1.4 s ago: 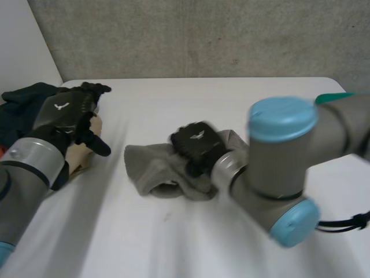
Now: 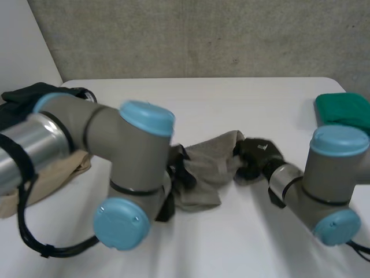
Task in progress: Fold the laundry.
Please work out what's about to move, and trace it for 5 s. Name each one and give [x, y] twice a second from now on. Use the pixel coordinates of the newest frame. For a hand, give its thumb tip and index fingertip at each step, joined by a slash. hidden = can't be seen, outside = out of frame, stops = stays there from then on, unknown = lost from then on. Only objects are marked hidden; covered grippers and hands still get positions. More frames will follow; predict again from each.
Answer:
gray towel: [197, 169] [195, 146] [196, 58] [198, 96] [198, 145] [198, 145] [219, 148] [244, 116] [257, 123] [239, 99] [215, 131]
left robot hand: [192, 184]/[187, 158] [106, 130]/[116, 105] [96, 81]/[104, 63] [107, 127]/[112, 110] [117, 174]/[119, 153] [115, 180]/[114, 155] [92, 151]/[95, 129] [80, 63]/[84, 44] [138, 136]/[140, 101] [205, 168]/[200, 133] [154, 133]/[158, 114]
right robot hand: [240, 174]/[235, 156] [313, 96]/[297, 78] [312, 65]/[295, 45] [303, 122]/[277, 92] [298, 150]/[277, 109] [275, 161]/[266, 142] [330, 135]/[308, 118] [329, 44]/[319, 27] [316, 63]/[305, 42] [294, 22]/[282, 11] [303, 80]/[290, 66]

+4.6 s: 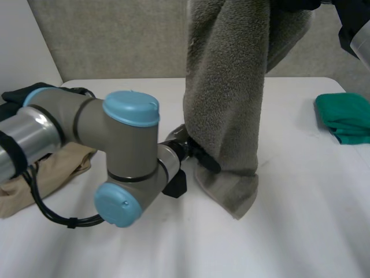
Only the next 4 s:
gray towel: [234, 93] [210, 140] [212, 169] [202, 180] [202, 180] [218, 165] [198, 159] [193, 63] [198, 84]
left robot hand: [218, 170]/[211, 136] [138, 124]/[145, 108] [132, 183]/[146, 142] [83, 193]/[103, 147] [69, 203]/[97, 159] [76, 164]/[86, 144] [80, 137]/[86, 122] [69, 59]/[74, 45] [89, 99]/[93, 83]
right robot hand: [289, 9]/[277, 1] [307, 98]/[294, 82] [291, 160]/[271, 126] [297, 158]/[271, 131] [265, 186]/[243, 161] [299, 144]/[283, 127] [324, 126]/[306, 112] [330, 54]/[322, 40] [311, 98]/[303, 80]

